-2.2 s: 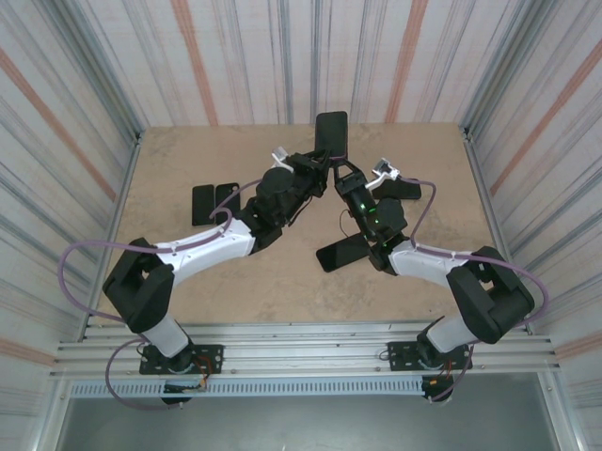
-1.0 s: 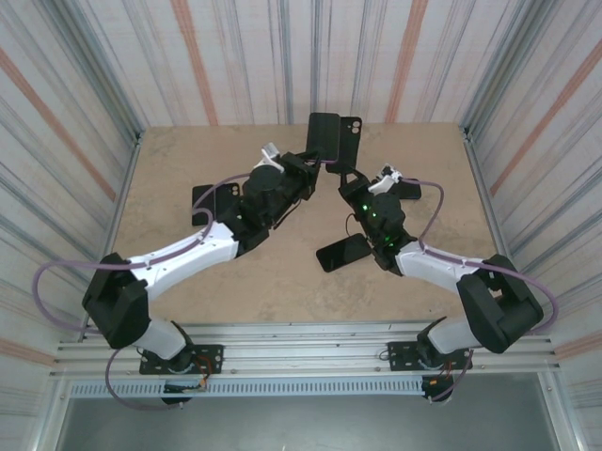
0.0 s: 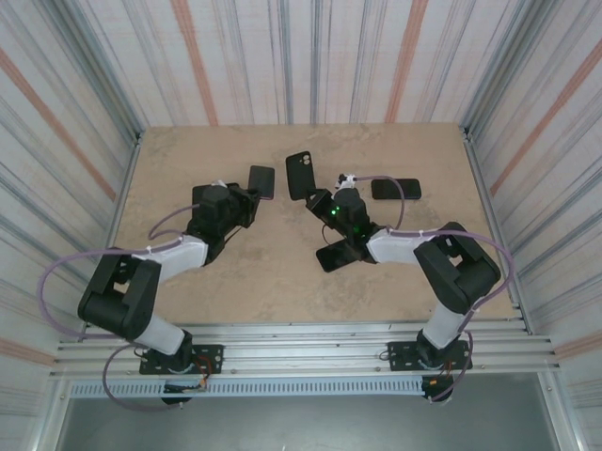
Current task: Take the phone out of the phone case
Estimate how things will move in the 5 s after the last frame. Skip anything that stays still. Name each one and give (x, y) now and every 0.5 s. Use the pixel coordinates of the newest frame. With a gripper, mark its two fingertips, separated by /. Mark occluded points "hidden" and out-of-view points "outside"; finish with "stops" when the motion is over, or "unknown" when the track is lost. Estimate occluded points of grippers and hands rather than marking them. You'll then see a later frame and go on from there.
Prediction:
black phone with purple edge: (262, 182) (262, 190) (262, 189) (262, 192) (262, 198) (261, 201) stops
black phone case: (301, 176) (291, 181) (289, 186) (289, 188) (290, 191) (287, 194) (283, 197) stops
robot's left gripper: (260, 192)/(260, 190) (261, 199)/(261, 197) (260, 198)/(261, 196) (262, 202)/(262, 195) (263, 214)/(263, 202) (258, 221)/(259, 203) (254, 223)/(255, 204) (253, 221)/(256, 202) (251, 212)/(255, 191) (242, 194)/(257, 176) (249, 201)/(271, 192)
robot's right gripper: (305, 191)/(306, 191) (293, 195)/(293, 196) (293, 199)/(294, 200) (293, 201)/(293, 201) (293, 203)/(294, 203) (291, 205)/(292, 205) (287, 210)/(289, 211) (287, 214)/(293, 218) (289, 213)/(300, 217) (306, 199)/(333, 203) (341, 223)/(369, 237)

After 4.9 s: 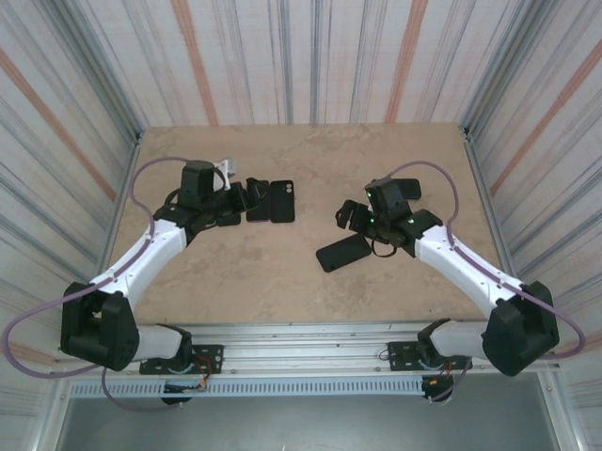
black phone with purple edge: (343, 253) (343, 253) (343, 253) (343, 252) (339, 247) (337, 245) (335, 244) (334, 242) (335, 241) (336, 231) (332, 218)
black phone case: (343, 253) (343, 253) (343, 253) (343, 252) (339, 247) (337, 245) (335, 244) (334, 242) (335, 241) (336, 231) (332, 218)
robot's left gripper: (247, 200)/(270, 190) (253, 200)/(274, 192) (254, 204)/(274, 196) (254, 206)/(274, 197) (254, 211)/(273, 201) (253, 211)/(272, 201) (252, 212)/(271, 201) (253, 214)/(271, 204) (254, 213)/(272, 203) (266, 214)/(283, 206) (297, 199)/(314, 197)
robot's right gripper: (338, 216)/(367, 227) (337, 248)/(364, 268) (333, 249)/(358, 269) (328, 242)/(352, 262) (324, 236)/(349, 255) (316, 236)/(344, 250) (321, 235)/(346, 249) (326, 236)/(345, 248) (326, 236)/(348, 245) (324, 229)/(347, 231) (321, 218)/(342, 214)

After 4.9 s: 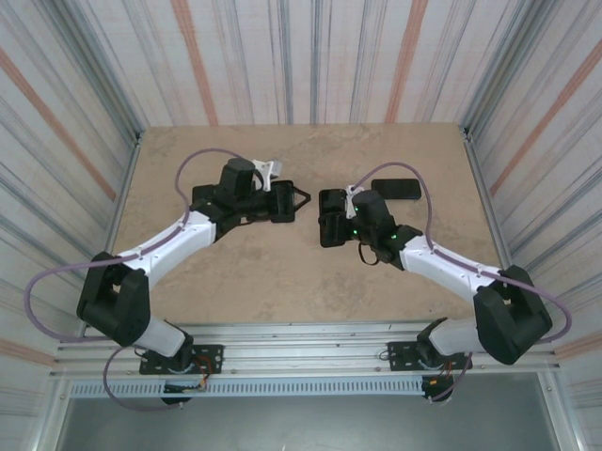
black phone with purple edge: (332, 218) (331, 217) (330, 216) (324, 208) (315, 186) (315, 169) (318, 163) (317, 160) (314, 161) (316, 161) (314, 169)
black phone case: (332, 218) (331, 217) (330, 216) (324, 208) (315, 186) (315, 169) (318, 163) (317, 160) (314, 161) (316, 161) (314, 169)
robot's left gripper: (291, 201)/(309, 198) (317, 198)/(326, 198) (324, 197)/(327, 197) (324, 194)/(326, 193) (301, 168)/(302, 167) (297, 153)/(298, 152) (298, 151)/(299, 149) (297, 149)/(298, 147) (293, 150)/(294, 148) (297, 150)/(297, 148) (297, 151)/(298, 150)
robot's right gripper: (321, 220)/(342, 217) (319, 218)/(340, 212) (319, 221)/(339, 215) (319, 218)/(340, 212) (329, 210)/(348, 212) (328, 198)/(332, 203) (327, 192)/(328, 195) (327, 189)/(327, 190) (323, 191)/(324, 191) (325, 195)/(326, 195) (339, 198)/(345, 196)

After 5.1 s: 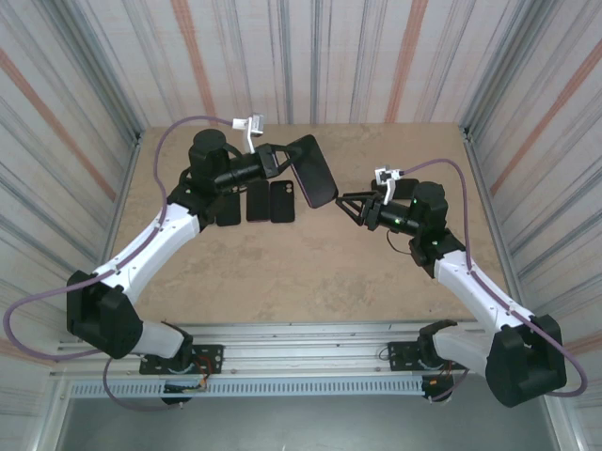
black phone with purple edge: (313, 171) (307, 188) (306, 196) (305, 198) (304, 199) (304, 201) (304, 203) (306, 201) (307, 196) (304, 179) (303, 163)
black phone case: (313, 171) (307, 188) (306, 196) (305, 198) (304, 199) (304, 201) (304, 203) (306, 201) (307, 196) (304, 179) (303, 163)
robot's left gripper: (298, 152)/(300, 151) (299, 168)/(300, 169) (299, 176)/(299, 178) (299, 178)/(299, 180) (299, 179)/(299, 181) (301, 181)/(301, 183) (302, 183)/(302, 185) (304, 183)/(304, 185) (303, 174)/(303, 174) (292, 155)/(293, 154) (288, 141)/(288, 139)
robot's right gripper: (337, 201)/(343, 197) (326, 223)/(330, 213) (319, 229)/(320, 221) (317, 230)/(317, 223) (318, 231)/(318, 226) (316, 232)/(316, 229) (316, 231)/(316, 228) (314, 229)/(315, 221) (317, 220)/(320, 209) (318, 199)/(322, 195) (316, 181)/(317, 184)

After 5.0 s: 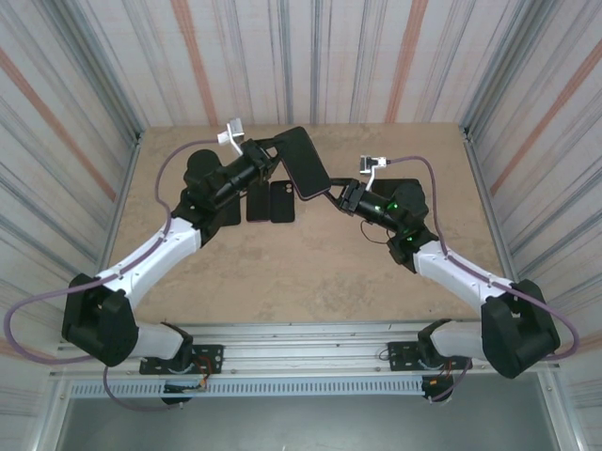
black phone with purple edge: (303, 163) (305, 163) (307, 166) (315, 159) (316, 155) (314, 153) (312, 151) (310, 149) (310, 147) (312, 145) (309, 140)
black phone case: (303, 163) (305, 163) (307, 166) (315, 159) (316, 155) (314, 154) (312, 152) (311, 151) (311, 149) stops
robot's left gripper: (288, 141)/(288, 139) (289, 142)/(289, 140) (288, 152)/(289, 143) (294, 169)/(297, 153) (308, 190)/(311, 174) (317, 184)/(318, 171) (316, 178)/(316, 168) (313, 172)/(313, 162) (311, 162)/(310, 159) (314, 161)/(313, 159) (313, 156)/(313, 154)
robot's right gripper: (316, 182)/(317, 184) (317, 175)/(316, 176) (317, 174)/(317, 175) (323, 168)/(323, 168) (326, 163)/(326, 164) (322, 162)/(322, 162) (321, 162)/(321, 162) (317, 163)/(317, 163) (317, 160)/(317, 161) (317, 162)/(318, 163) (312, 160)/(313, 160)

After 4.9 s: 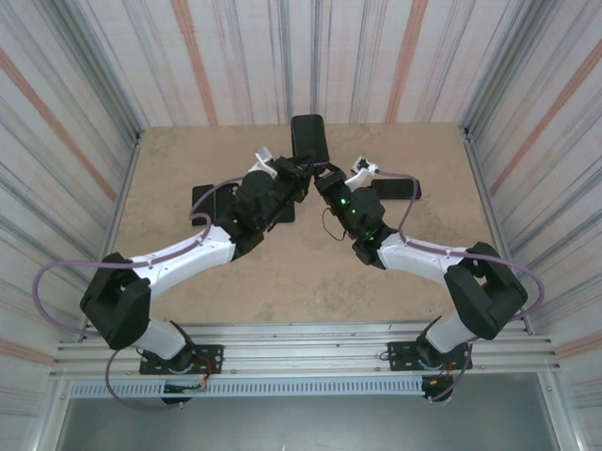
black phone with purple edge: (309, 140) (305, 142) (304, 149) (314, 171) (316, 177) (318, 182) (319, 186) (320, 191) (319, 195) stops
black phone case: (309, 144) (315, 148) (325, 155) (348, 171) (348, 179) (347, 186) (346, 189) (345, 193) stops
robot's left gripper: (314, 156)/(314, 154) (304, 157)/(304, 155) (304, 161)/(305, 159) (316, 184)/(316, 183) (318, 201)/(319, 199) (318, 192)/(318, 190) (319, 196)/(320, 194) (320, 201)/(321, 197) (317, 210)/(320, 200) (313, 219)/(318, 204) (313, 213)/(319, 197)
robot's right gripper: (314, 159)/(314, 159) (321, 164)/(321, 164) (329, 165)/(330, 165) (355, 183)/(355, 183) (355, 191)/(355, 192) (353, 194)/(354, 195) (352, 196)/(352, 196) (351, 200)/(351, 200) stops

